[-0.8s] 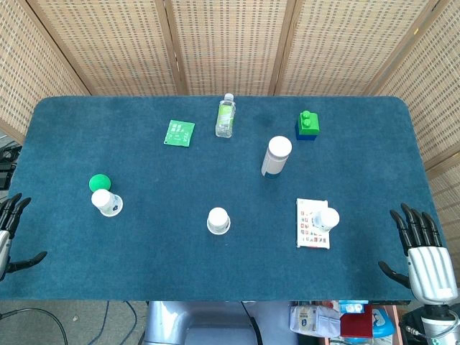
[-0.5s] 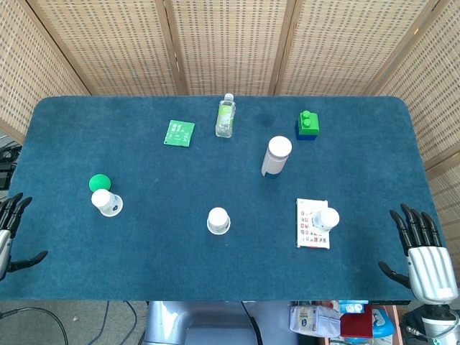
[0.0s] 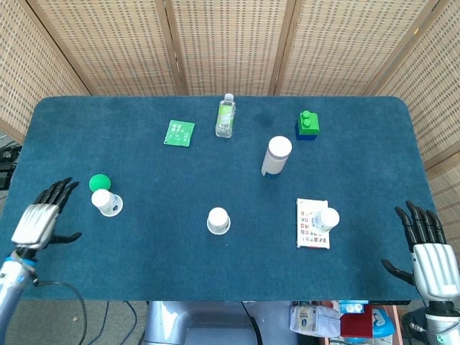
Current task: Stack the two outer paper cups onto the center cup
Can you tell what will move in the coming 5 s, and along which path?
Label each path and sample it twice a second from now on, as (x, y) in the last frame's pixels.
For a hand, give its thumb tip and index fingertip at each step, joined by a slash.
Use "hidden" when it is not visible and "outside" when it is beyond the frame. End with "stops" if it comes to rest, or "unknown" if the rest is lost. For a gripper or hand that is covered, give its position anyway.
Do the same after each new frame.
white paper cup: (107, 203) (107, 203) (107, 203) (106, 201) (135, 202) (167, 205) (206, 213) (214, 215) (218, 216) stops
left robot hand: (80, 234)/(78, 183) (108, 216)/(111, 180) (111, 213)/(114, 184) (109, 205)/(107, 184) (135, 209)/(137, 188) (165, 214)/(171, 193) (203, 222)/(212, 202) (211, 222)/(222, 202) (214, 225)/(234, 197) (183, 215)/(199, 170) (99, 211)/(91, 161)
right robot hand: (382, 260)/(396, 208) (385, 259)/(399, 206) (386, 257)/(402, 205) (387, 257)/(403, 204) (386, 257)/(402, 204) (386, 257)/(402, 204) (389, 256)/(406, 203) (390, 255)/(409, 202) (391, 255)/(409, 202) (388, 257)/(404, 204) (361, 257)/(364, 205)

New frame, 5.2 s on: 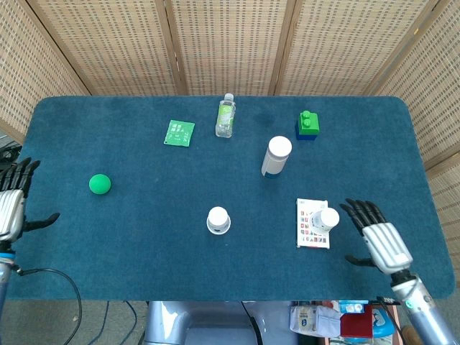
white paper cup: (326, 219) (326, 219) (325, 220) (315, 220) (292, 217) (243, 214) (214, 218) (215, 215) (218, 217) stops
left robot hand: (59, 214)/(39, 162) (53, 221)/(32, 169) (54, 222)/(34, 170) (51, 222)/(31, 170) (50, 222)/(31, 170) (45, 222)/(22, 170) (45, 224)/(24, 171) (44, 224)/(23, 171) stops
right robot hand: (346, 257)/(341, 206) (332, 243)/(318, 201) (333, 235)/(321, 203) (324, 231)/(316, 205) (301, 228)/(295, 202) (253, 224)/(239, 198) (223, 226)/(208, 201) (223, 223)/(209, 198) (226, 227)/(201, 188) (242, 227)/(215, 183) (262, 226)/(237, 179)

